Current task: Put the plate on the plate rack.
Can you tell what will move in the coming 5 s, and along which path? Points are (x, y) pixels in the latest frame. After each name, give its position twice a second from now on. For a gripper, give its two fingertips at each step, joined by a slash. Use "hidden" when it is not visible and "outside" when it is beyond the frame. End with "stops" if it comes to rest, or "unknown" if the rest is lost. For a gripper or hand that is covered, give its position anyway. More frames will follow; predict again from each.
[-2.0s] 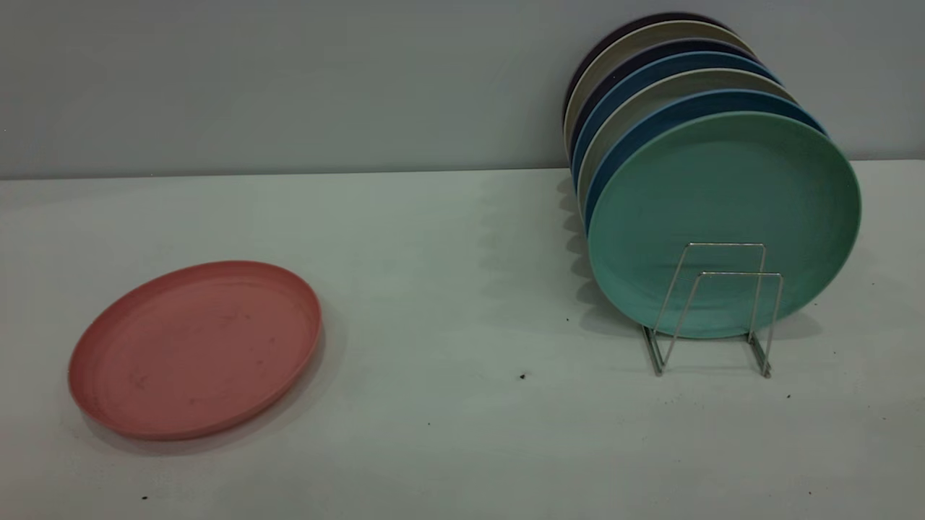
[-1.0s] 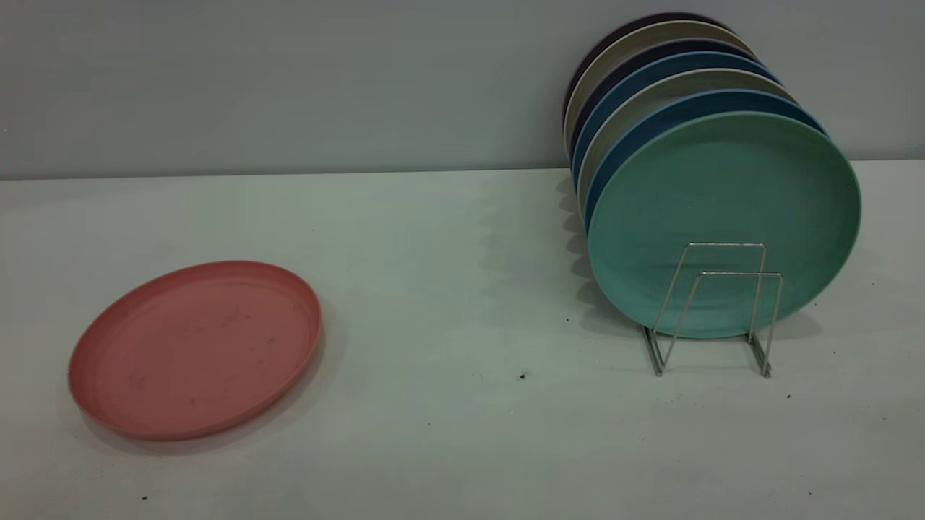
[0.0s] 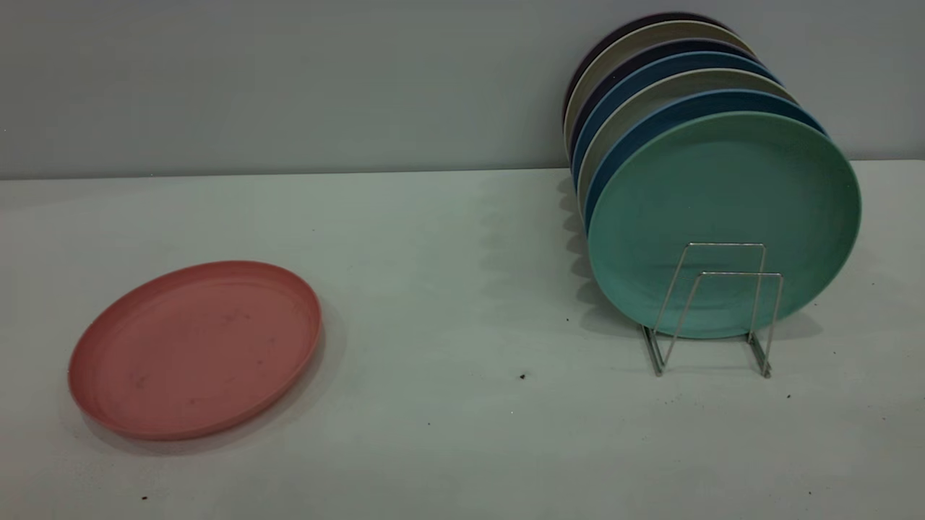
robot's left gripper: outside outside outside outside outside outside outside/(39, 303) (23, 366)/(71, 319) (61, 402)/(103, 353) (64, 399)/(105, 350) (85, 410)/(121, 359)

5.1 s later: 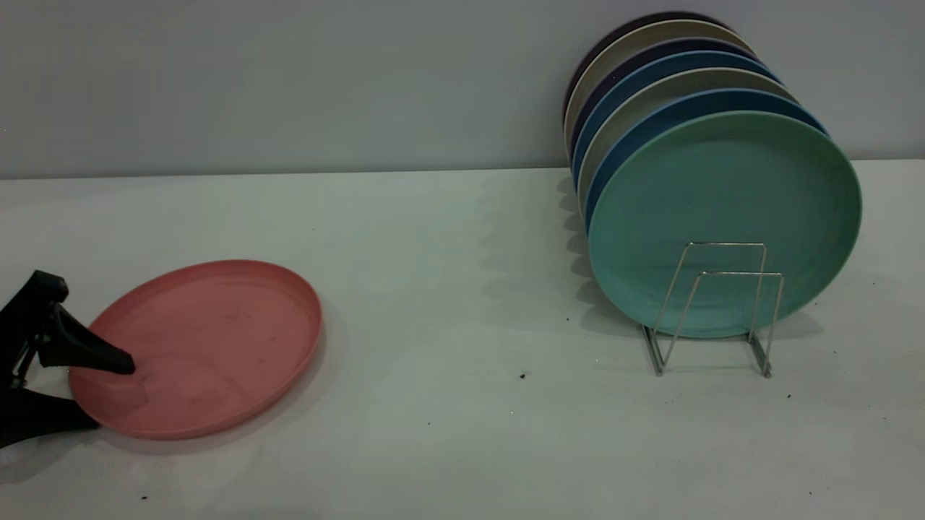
pink plate: (197, 350) (210, 340) (218, 358) (242, 394) (279, 352) (277, 324) (274, 296) (309, 286) (369, 287) (402, 274) (436, 269)
robot's left gripper: (89, 412)/(124, 361) (102, 396)/(113, 381) (107, 408)/(108, 407) (122, 426)/(124, 425) (167, 378)/(168, 378) (166, 355)/(167, 354) (156, 308)/(157, 308) (205, 281)/(206, 281) (256, 278)/(257, 277) (288, 262)/(289, 261) (318, 266)/(319, 266)
robot's right gripper: outside outside outside (922, 269)/outside (819, 293)/(865, 303) (817, 292)/(864, 302) (803, 287)/(849, 300) (721, 252)/(759, 270) (659, 236)/(692, 253) (585, 256)/(617, 268) (579, 256)/(611, 268)

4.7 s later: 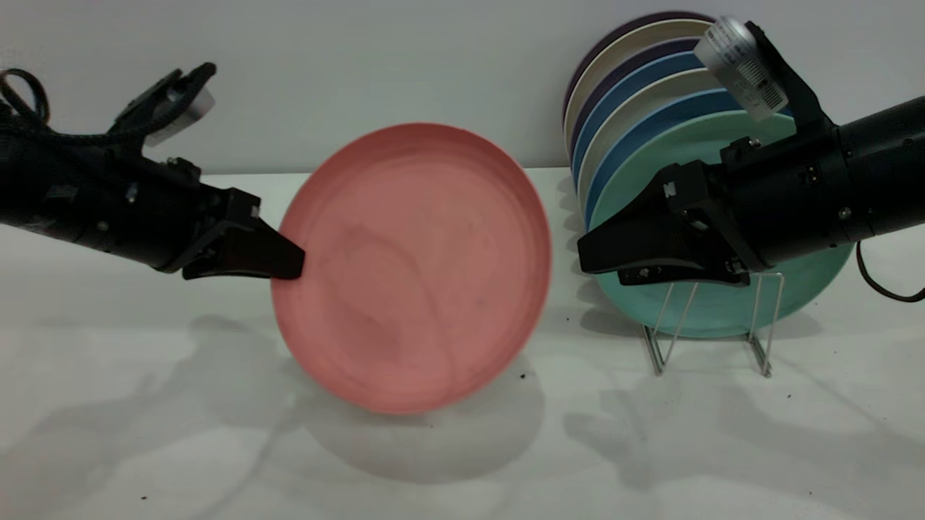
pink plate: (412, 269) (451, 269) (536, 276) (549, 276) (645, 251) (734, 240) (775, 230) (799, 203) (787, 117) (776, 112) (768, 157)
robot's left gripper: (295, 263)/(296, 263) (331, 263)/(332, 263) (402, 271)/(403, 270) (414, 256)/(422, 253) (293, 217)/(316, 186) (269, 239)/(293, 211) (266, 246)/(290, 220) (262, 249)/(288, 224) stops
robot's right gripper: (585, 255)/(617, 267) (577, 254)/(609, 267) (577, 253)/(606, 265) (598, 266)/(607, 270) (688, 251)/(697, 253) (770, 208)/(778, 202) (800, 222)/(802, 209) (833, 165)/(833, 149) (824, 73)/(824, 58) (806, 74)/(807, 60) (794, 121)/(795, 107)

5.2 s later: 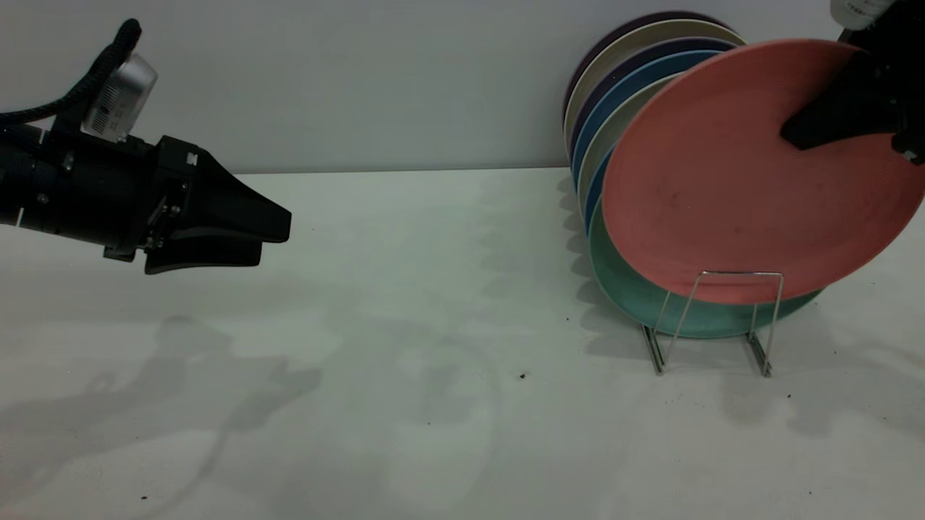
pink plate: (766, 172) (764, 188) (755, 186) (748, 185) (741, 198) (735, 242) (733, 254) stops
robot's left gripper: (259, 250)/(285, 226) (259, 250)/(285, 226) (259, 250)/(285, 226) (259, 250)/(285, 226) (258, 251)/(285, 227) (258, 251)/(284, 227) (254, 254)/(282, 229) (243, 260)/(274, 235) (96, 225)/(149, 208) outside outside
robot's right gripper: (791, 133)/(792, 120) (787, 154)/(787, 141) (775, 150)/(777, 137) (766, 154)/(769, 130) (761, 151)/(764, 125) (752, 160)/(755, 128) (752, 157)/(761, 132) (776, 114)/(801, 114) (893, 181)/outside outside outside

